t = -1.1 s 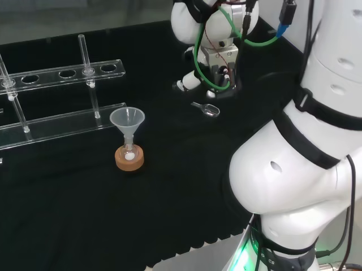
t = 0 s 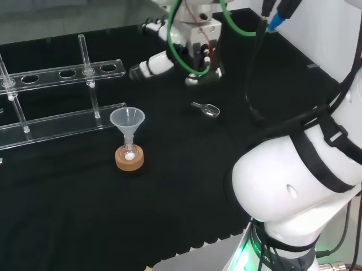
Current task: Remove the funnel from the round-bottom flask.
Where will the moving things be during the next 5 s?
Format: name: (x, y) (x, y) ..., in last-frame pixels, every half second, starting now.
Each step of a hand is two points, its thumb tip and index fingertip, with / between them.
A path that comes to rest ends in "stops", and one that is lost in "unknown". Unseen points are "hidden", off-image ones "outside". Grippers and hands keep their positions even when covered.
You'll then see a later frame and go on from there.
white robot hand: (132, 74)/(141, 30) (110, 85)/(114, 38) (102, 102)/(106, 59) (102, 112)/(107, 69) (101, 123)/(105, 82) (102, 129)/(104, 90) (102, 135)/(105, 97) (104, 139)/(106, 102) (108, 141)/(108, 103) (111, 144)/(110, 103) (114, 145)/(112, 105)

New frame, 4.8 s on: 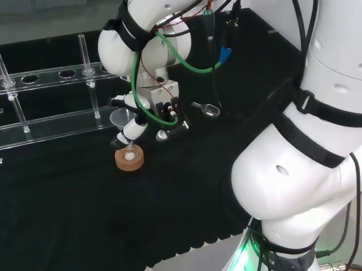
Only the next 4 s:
translucent plastic funnel: (128, 123) (128, 123) (127, 124) (127, 124) (125, 124) (123, 120) (120, 118) (119, 116) (118, 114)
small round-bottom glass flask: (130, 152) (130, 152) (130, 152) (130, 152) (130, 151) (123, 151) (122, 151) stops
cork ring stand: (130, 159) (130, 159) (130, 159) (130, 159) (130, 159) (124, 159) stops
white robot hand: (114, 145)/(111, 104) (115, 144)/(113, 106) (116, 143)/(116, 109) (116, 141)/(118, 111) (114, 139)/(117, 112) (112, 136)/(117, 111) (111, 135)/(114, 108) (111, 133)/(112, 105) (111, 132)/(110, 104)

